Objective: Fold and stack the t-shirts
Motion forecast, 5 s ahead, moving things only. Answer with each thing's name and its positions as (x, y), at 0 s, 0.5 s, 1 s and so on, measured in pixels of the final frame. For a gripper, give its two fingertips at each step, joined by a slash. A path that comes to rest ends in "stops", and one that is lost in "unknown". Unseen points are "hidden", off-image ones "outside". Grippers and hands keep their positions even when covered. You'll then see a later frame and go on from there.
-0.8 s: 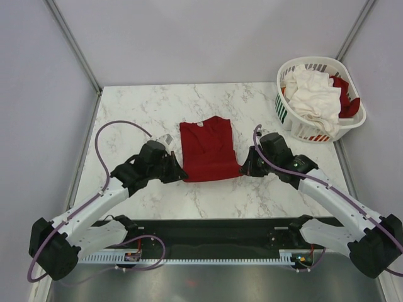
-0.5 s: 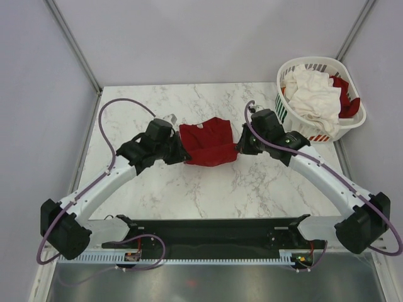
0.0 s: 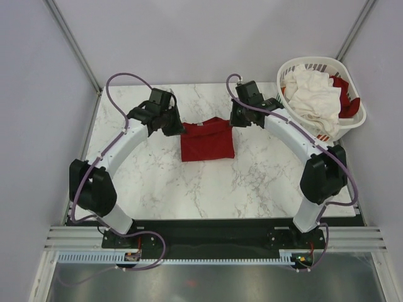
red t-shirt: (207, 140) (206, 138) (205, 136) (205, 136) (205, 136) (210, 139) (212, 140) (212, 140) (212, 137) (175, 119) (144, 105)
robot's left gripper: (185, 132)/(185, 132) (186, 123)/(186, 123) (167, 113)/(183, 105) (185, 121)/(199, 117) (187, 124)/(200, 120) (178, 107)/(194, 103) (174, 154)/(189, 149) (188, 152)/(200, 145) (195, 147)/(195, 147) (158, 112)/(158, 112) (86, 113)/(103, 105)
robot's right gripper: (231, 124)/(231, 124) (226, 115)/(229, 115) (228, 99)/(243, 103) (221, 138)/(221, 138) (224, 152)/(224, 152) (225, 146)/(235, 151) (233, 129)/(248, 133) (236, 136)/(252, 139) (237, 137)/(253, 140) (237, 138)/(253, 141) (233, 144)/(248, 146)

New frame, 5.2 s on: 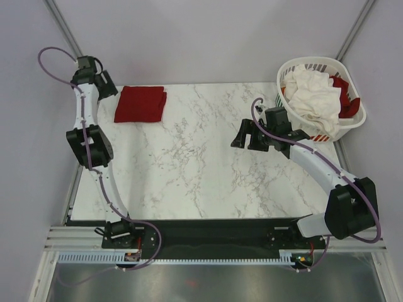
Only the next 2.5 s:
red t-shirt: (140, 104) (140, 104) (138, 104) (124, 105) (109, 106) (109, 106)
robot's left gripper: (100, 102)/(115, 95) (158, 100)/(167, 93) (162, 108)/(170, 101) (135, 109)/(142, 100) (131, 106)/(139, 95) (129, 81)/(143, 71)

